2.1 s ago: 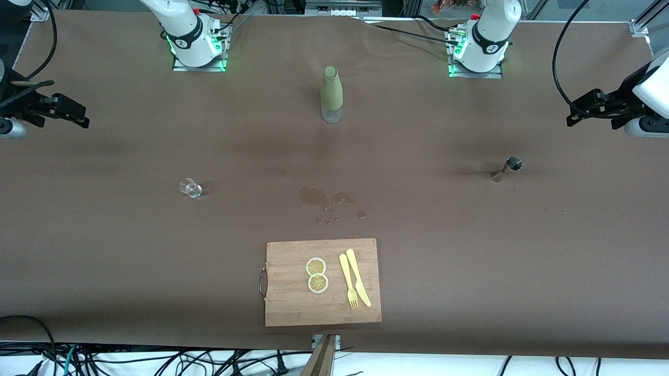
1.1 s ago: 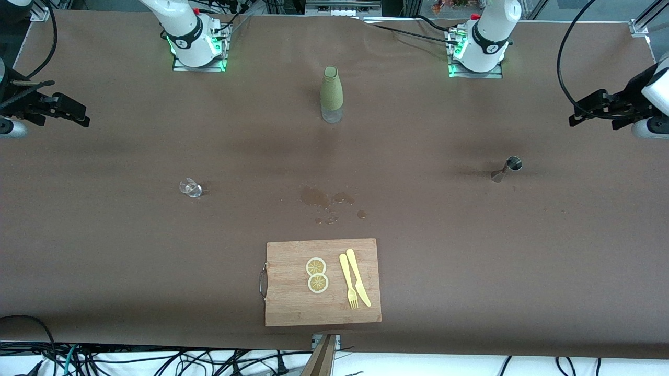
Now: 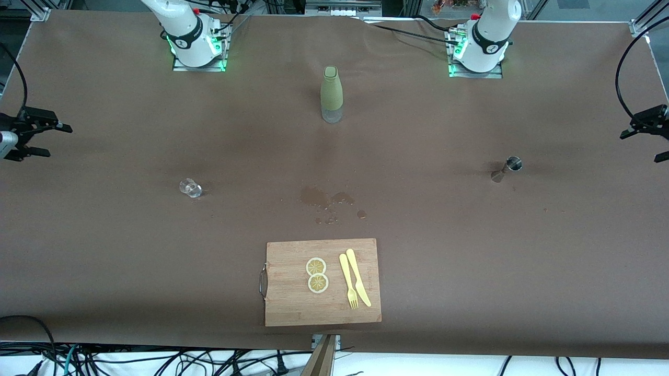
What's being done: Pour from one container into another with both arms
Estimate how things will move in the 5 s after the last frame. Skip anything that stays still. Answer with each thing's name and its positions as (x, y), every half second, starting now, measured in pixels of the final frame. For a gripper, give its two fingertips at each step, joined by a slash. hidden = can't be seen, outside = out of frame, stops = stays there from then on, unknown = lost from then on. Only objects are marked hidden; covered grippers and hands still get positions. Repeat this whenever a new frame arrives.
robot's left gripper: (622, 138)/(654, 159) (589, 154)/(608, 180) (574, 162)/(586, 189) (546, 163)/(552, 190) (516, 156)/(518, 182) (506, 160)/(508, 184) (498, 162)/(500, 187) (495, 164)/(497, 184) (494, 167)/(495, 181) (494, 167)/(495, 179) (494, 171)/(494, 174)
robot's right gripper: (51, 153)/(71, 131) (94, 177)/(100, 148) (142, 191)/(143, 162) (177, 198)/(175, 171) (186, 201)/(185, 175) (196, 202)/(196, 176) (202, 200)/(201, 178) (205, 191)/(205, 184) (203, 185)/(203, 181) stops

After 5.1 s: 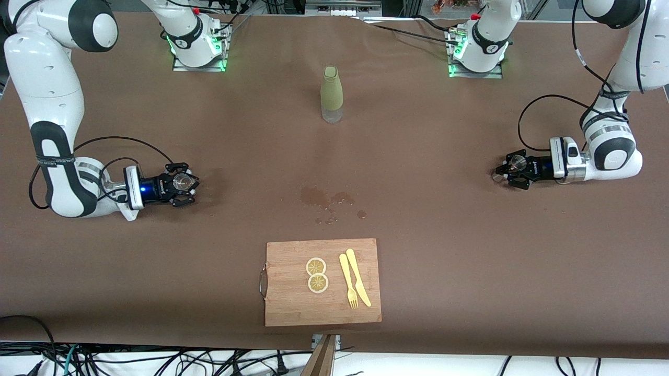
small clear glass: (184, 183) (182, 182) (181, 182) (179, 182) (177, 182) (174, 182) (172, 182) (177, 184) (192, 189) (208, 194) (237, 196)
metal jigger: (509, 169) (509, 169) (509, 169) (510, 170) (512, 171) (512, 170) (508, 170) (488, 175) (454, 185) (420, 195) (389, 199)
robot's left gripper: (494, 171)/(494, 174) (494, 171)/(494, 174) (495, 171)/(495, 174) (495, 171)/(496, 174) (498, 173)/(498, 175) (498, 171)/(498, 174) (497, 169)/(497, 171) (476, 175)/(476, 178) (445, 189)/(445, 192) (406, 199)/(406, 202) (372, 207)/(373, 210)
robot's right gripper: (203, 181)/(202, 177) (202, 179)/(201, 175) (200, 179)/(199, 175) (199, 179)/(198, 175) (198, 179)/(197, 176) (194, 180)/(193, 176) (191, 180)/(190, 176) (189, 181)/(188, 177) (185, 181)/(184, 177) (222, 190)/(221, 186) (265, 202)/(264, 198)

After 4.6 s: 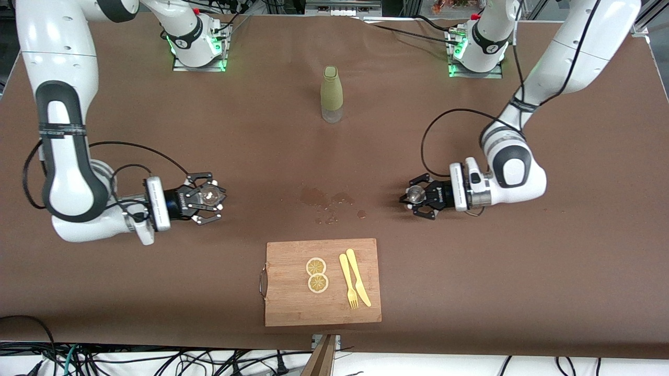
small clear glass: (211, 195) (244, 196) (277, 197) (295, 196) (305, 197) (312, 199) stops
metal jigger: (413, 197) (383, 200) (354, 202) (339, 206) (333, 207) (328, 205) stops
robot's left gripper: (397, 201)/(398, 204) (366, 207)/(367, 210) (335, 205)/(336, 208) (326, 214)/(328, 217) (324, 215)/(325, 218) (315, 208)/(316, 211) stops
robot's right gripper: (232, 194)/(231, 189) (272, 203)/(271, 199) (298, 203)/(298, 198) (311, 198)/(311, 193) (316, 200)/(316, 196) (321, 206)/(321, 201) (317, 205)/(317, 201) (312, 206)/(311, 202) (315, 203)/(315, 199) stops

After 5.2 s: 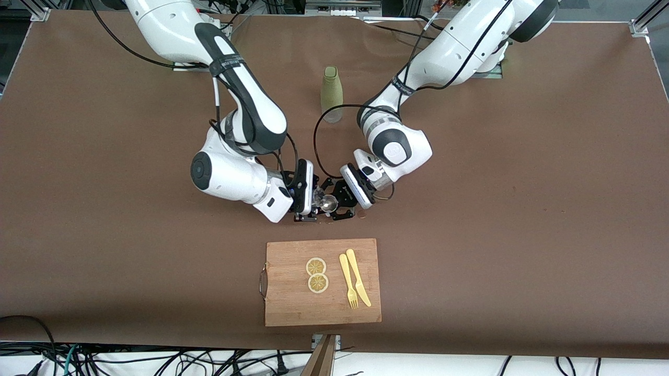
small clear glass: (316, 197) (294, 205) (243, 205) (209, 194) (195, 186) (195, 188) (201, 192) stops
metal jigger: (328, 206) (347, 216) (379, 215) (426, 200) (463, 182) (481, 176) (480, 178) (482, 179) stops
robot's left gripper: (315, 214)/(317, 216) (332, 226)/(334, 228) (363, 226)/(365, 228) (410, 205)/(411, 208) (449, 181)/(450, 184) (466, 174)/(466, 177) (466, 176)/(466, 179) (468, 177)/(467, 180) (471, 174)/(471, 187) (483, 168)/(483, 194) (515, 164)/(515, 191)
robot's right gripper: (322, 205)/(322, 200) (313, 211)/(314, 206) (256, 209)/(256, 204) (228, 193)/(227, 189) (213, 182)/(212, 178) (212, 188)/(212, 184) (219, 192)/(218, 188) (217, 199)/(215, 180) (182, 200)/(179, 174) (141, 198)/(139, 169) (107, 188)/(107, 157)

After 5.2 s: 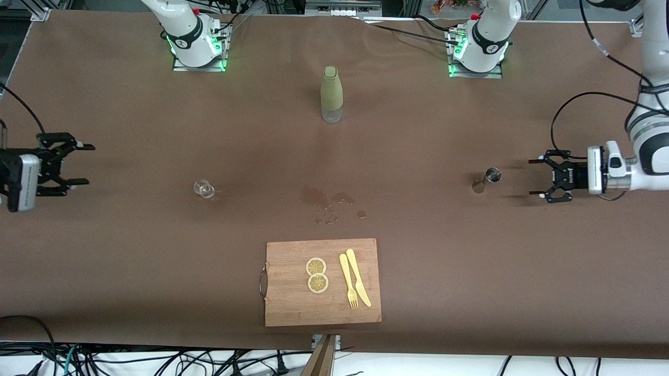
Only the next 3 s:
robot's left gripper: (529, 164)/(530, 193) (571, 144)/(580, 176) (576, 120)/(601, 145) (562, 112)/(598, 123) (559, 115)/(598, 118) (563, 118)/(601, 120) unknown
robot's right gripper: (87, 179)/(93, 148) (37, 136)/(65, 113) (55, 138)/(94, 126) (63, 126)/(105, 124) (53, 118)/(94, 124) (45, 130)/(84, 133) unknown

